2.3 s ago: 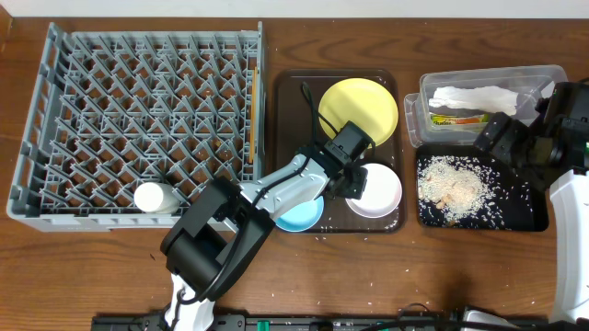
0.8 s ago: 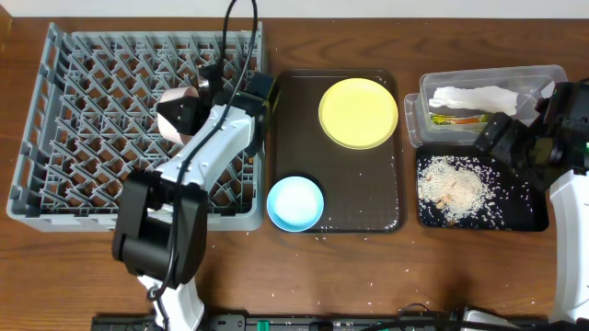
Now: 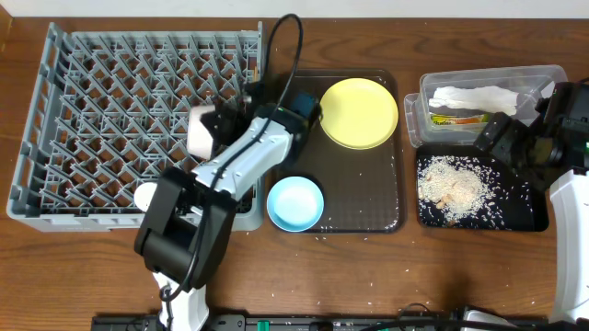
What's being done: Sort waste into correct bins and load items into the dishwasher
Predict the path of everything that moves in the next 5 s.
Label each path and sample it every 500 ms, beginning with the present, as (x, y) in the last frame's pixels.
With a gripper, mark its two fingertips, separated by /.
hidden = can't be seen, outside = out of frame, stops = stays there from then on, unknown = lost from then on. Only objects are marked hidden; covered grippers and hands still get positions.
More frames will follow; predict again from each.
light blue bowl: (295, 204) (295, 204) (295, 204) (331, 197) (339, 196) (340, 196) (340, 197) (234, 136) (124, 113) (126, 122) (135, 119)
robot's left gripper: (200, 116)/(213, 121) (258, 123)/(263, 123) (303, 189)/(305, 189) (361, 192)/(368, 195) (309, 179)/(328, 184) (309, 189)/(319, 191) (316, 190)/(317, 190) (182, 123)/(184, 123) (100, 114)/(101, 114) (104, 118)/(105, 119) (116, 117)/(117, 117)

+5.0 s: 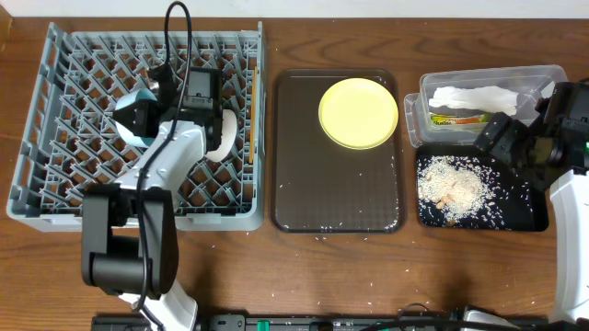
light blue bowl: (135, 119) (129, 123) (142, 123) hidden hidden hidden hidden hidden (164, 128) (169, 133) (171, 135)
robot's left gripper: (116, 117)/(117, 117) (109, 118)/(110, 118) (128, 116)/(130, 117) (155, 108)/(176, 110) (191, 118)/(193, 117) (215, 123)/(217, 122) (200, 124)/(202, 123) (233, 128)/(235, 128) (146, 126)/(148, 126) (167, 131)/(169, 130) (193, 131)/(194, 131)

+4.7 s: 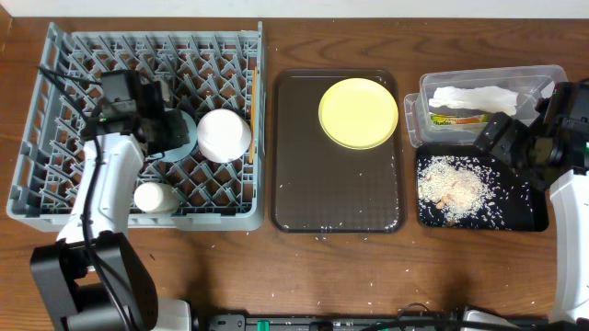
yellow plate: (358, 113) (358, 113) (358, 113) (358, 113) (358, 113) (358, 113) (358, 113) (358, 113) (358, 113) (347, 124) (335, 133)
robot's left gripper: (177, 132)/(179, 132) (175, 123)/(176, 123) (174, 130)/(176, 130) (180, 114)/(182, 113) (194, 147)/(234, 145) (164, 172)/(214, 169) (173, 157)/(221, 136) (178, 168)/(225, 147) (178, 171)/(224, 150) (178, 174)/(224, 153) (225, 137)/(269, 133)
robot's right gripper: (482, 135)/(523, 163) (482, 135)/(523, 163) (482, 135)/(523, 163) (482, 135)/(523, 163) (482, 135)/(523, 163) (482, 135)/(523, 163) (482, 135)/(523, 163) (480, 112)/(515, 143) (363, 125)/(384, 139) (369, 147)/(374, 151) (396, 118)/(396, 118)

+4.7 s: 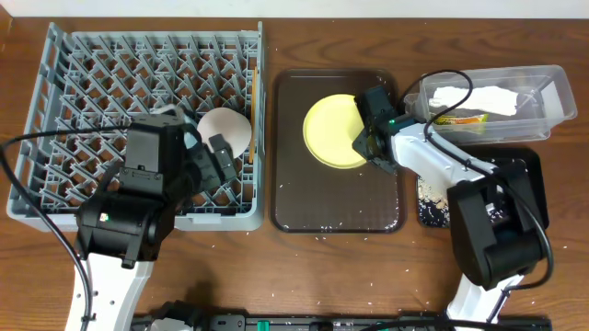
yellow plate: (341, 131) (331, 134) (315, 143) (298, 154) hidden hidden hidden hidden (136, 137) stops
robot's left gripper: (181, 167)/(228, 149) (256, 131)/(294, 131) (279, 136)/(292, 135) (225, 144)/(230, 144) (119, 96)/(124, 98) (113, 100)/(118, 101) (114, 104)/(122, 106) (99, 91)/(146, 97) (135, 107)/(190, 107) (132, 155)/(191, 156) (105, 173)/(167, 166)
robot's right gripper: (376, 153)/(376, 153) (383, 110)/(383, 110) (350, 121)/(350, 121) (350, 126)/(371, 115) (356, 123)/(385, 111) (356, 124)/(385, 113) (356, 124)/(386, 113) (356, 125)/(386, 115) (363, 120)/(398, 108) (375, 119)/(418, 102) (376, 127)/(418, 111)

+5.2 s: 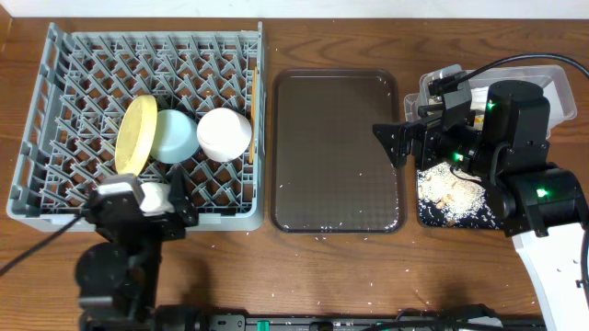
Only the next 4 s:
robot's left gripper: (122, 176)/(178, 168) (147, 190)/(195, 184) (157, 191)/(203, 186) stops
robot's right gripper: (376, 127)/(418, 111) (376, 127)/(418, 111) (376, 127)/(418, 111) (376, 129)/(418, 113) (382, 136)/(427, 123) (394, 187)/(442, 164) (393, 202)/(441, 180) (390, 207)/(436, 185) (390, 207)/(436, 185)

